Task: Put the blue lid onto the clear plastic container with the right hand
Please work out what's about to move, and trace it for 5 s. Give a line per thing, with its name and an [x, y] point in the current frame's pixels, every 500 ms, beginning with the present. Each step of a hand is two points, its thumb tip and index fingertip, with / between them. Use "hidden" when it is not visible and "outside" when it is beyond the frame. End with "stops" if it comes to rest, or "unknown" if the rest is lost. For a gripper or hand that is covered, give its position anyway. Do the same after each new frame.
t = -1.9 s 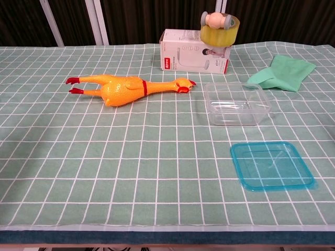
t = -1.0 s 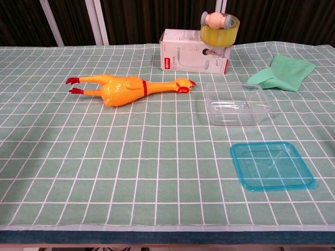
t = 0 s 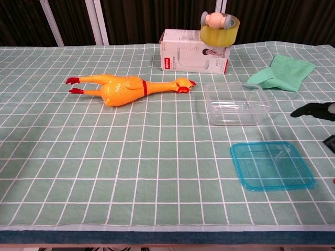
blue plastic lid: [272, 165] [272, 165] [272, 165] [272, 165] [272, 165] [272, 165] [272, 165] [271, 165] [271, 163] [273, 155] [289, 128]
right robot hand: [333, 181]/[291, 115] [300, 182]/[265, 121] [290, 185]/[264, 129] [280, 190]/[259, 136] [275, 192]/[255, 138] [273, 193]/[253, 139] [271, 194]/[251, 141] [270, 192]/[251, 141] [270, 189]/[252, 139] [275, 180]/[256, 129] [293, 153]/[274, 101]

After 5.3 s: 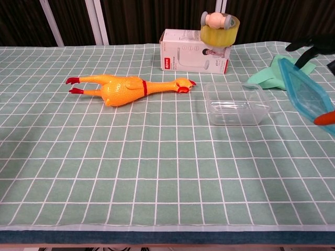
blue plastic lid: [310, 95] [304, 68] [278, 61] [253, 81] [242, 92] [237, 93] [238, 97] [237, 97] [238, 96] stops
right robot hand: [315, 122]/[296, 67] [305, 87]/[288, 41] [281, 76]/[265, 39] [256, 96]/[243, 61] [240, 106]/[228, 74] [234, 107]/[225, 77] [235, 112]/[224, 81] [233, 113]/[223, 81] [234, 112]/[224, 80] [237, 112]/[226, 78] [246, 98]/[230, 62]

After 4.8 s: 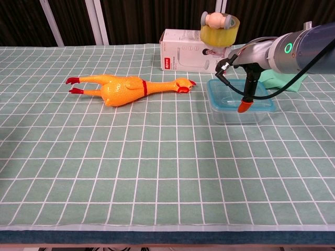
right robot hand: [239, 112]/[224, 76] [256, 78]/[239, 41] [265, 55]/[260, 45] [262, 62]/[264, 57] [262, 71]/[264, 68] [255, 77]/[257, 74] [252, 84]/[254, 81] [249, 85]/[251, 82] [244, 81]/[246, 78] [231, 96]/[232, 94] [222, 105]/[225, 102]

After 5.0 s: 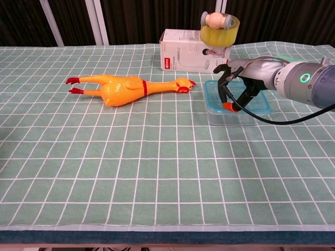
right robot hand: [222, 105]/[225, 102] [218, 112]/[220, 109] [230, 82]/[232, 79] [230, 73]/[232, 70] [219, 80]/[221, 77] [213, 82]/[215, 79] [210, 84]/[212, 82] [209, 87]/[211, 85] [212, 87]/[213, 84] [237, 75]/[231, 61] [308, 56]/[300, 4]

